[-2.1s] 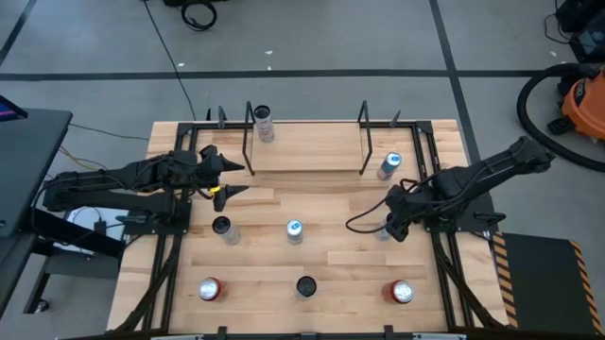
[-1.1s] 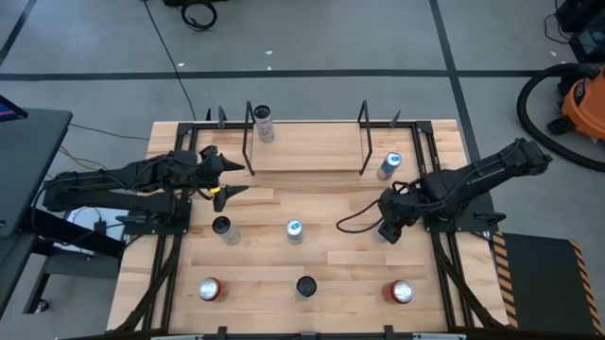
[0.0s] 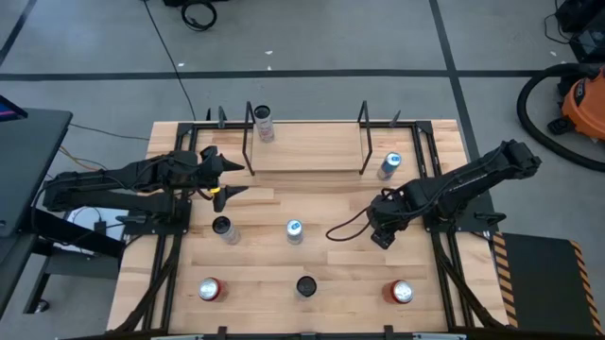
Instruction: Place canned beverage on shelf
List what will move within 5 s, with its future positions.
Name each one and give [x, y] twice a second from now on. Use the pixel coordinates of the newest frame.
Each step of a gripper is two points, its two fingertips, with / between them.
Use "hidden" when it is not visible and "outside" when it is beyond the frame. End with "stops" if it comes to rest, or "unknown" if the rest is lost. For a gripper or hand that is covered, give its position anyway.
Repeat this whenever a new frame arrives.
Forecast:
white can with black lid: [387, 229] [374, 207] [361, 184] [348, 162] [346, 147] stops
robot's right gripper: [382, 239]/[393, 225] [381, 235]/[390, 223] [364, 217]/[372, 204] [349, 173]/[354, 158] [345, 154]/[348, 139] [356, 156]/[354, 141] stops

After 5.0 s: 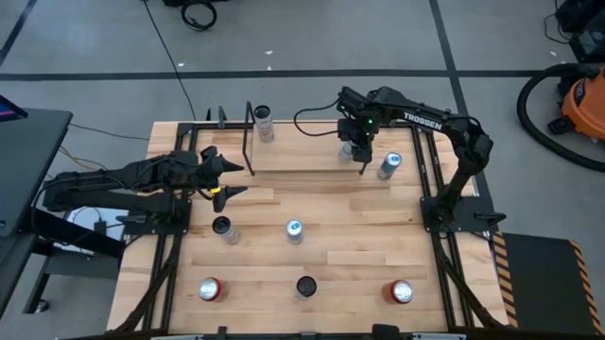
white can with black lid: [347, 148] [347, 149] [347, 149] [347, 149] [348, 150] [348, 150] [349, 150] [350, 150] [352, 145] [354, 137] [353, 130]
robot's right gripper: [354, 157]/[355, 142] [356, 157]/[357, 142] [353, 158]/[353, 143] [351, 158]/[352, 141] [351, 157]/[353, 139] [356, 161]/[361, 144] [348, 147]/[357, 131] [347, 148]/[355, 133] [351, 148]/[355, 133] [357, 137]/[358, 121] [356, 130]/[355, 115]

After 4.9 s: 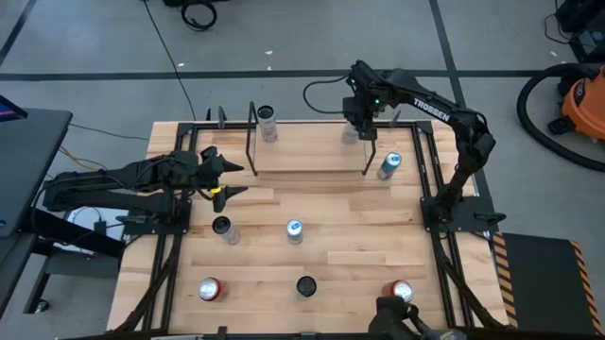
robot's right gripper: [356, 130]/[355, 114] [356, 132]/[355, 116] [352, 132]/[352, 116] [353, 128]/[354, 110] [355, 124]/[356, 104] [355, 126]/[356, 106] [358, 128]/[364, 107] [375, 145]/[386, 127] [388, 158]/[403, 143] [390, 166]/[406, 152] [387, 162]/[403, 149]

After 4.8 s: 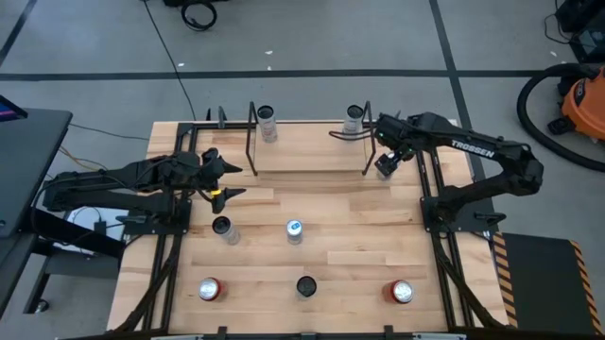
slim blue and silver can: [389, 166] [389, 166] [389, 166] [389, 166] [386, 171] [368, 161] [340, 138] [330, 129] stops
robot's right gripper: [387, 163]/[403, 150] [387, 161]/[403, 149] [387, 166]/[403, 154] [388, 166]/[400, 157] [391, 167]/[402, 159] [375, 173]/[385, 163] [346, 139]/[355, 127] [328, 122]/[337, 110] [328, 126]/[335, 114] stops

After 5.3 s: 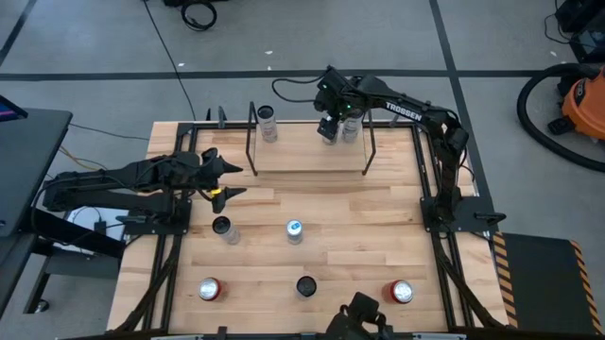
robot's right gripper: [323, 127]/[330, 113] [327, 120]/[335, 106] [330, 128]/[339, 115] [330, 127]/[339, 114] [330, 127]/[339, 114] [329, 128]/[339, 116] [326, 127]/[336, 115] [323, 127]/[334, 116] [312, 147]/[320, 134] [304, 158]/[310, 144] [301, 163]/[305, 145]

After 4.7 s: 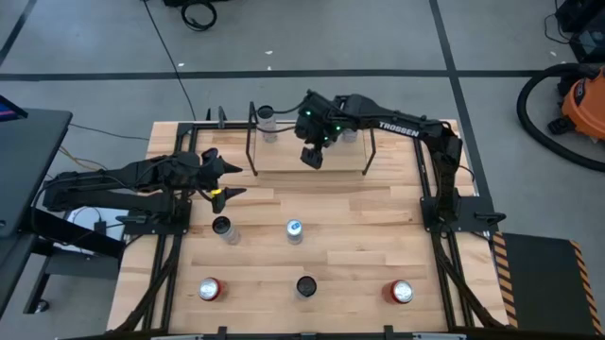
robot's right gripper: [301, 160]/[306, 145] [300, 165]/[305, 146] [296, 190]/[300, 168] [309, 223]/[308, 200] [321, 238]/[327, 213] [336, 262]/[345, 236] [361, 279]/[369, 251] [380, 299]/[395, 272] [397, 313]/[418, 291] [397, 311]/[421, 295] [396, 300]/[422, 289]

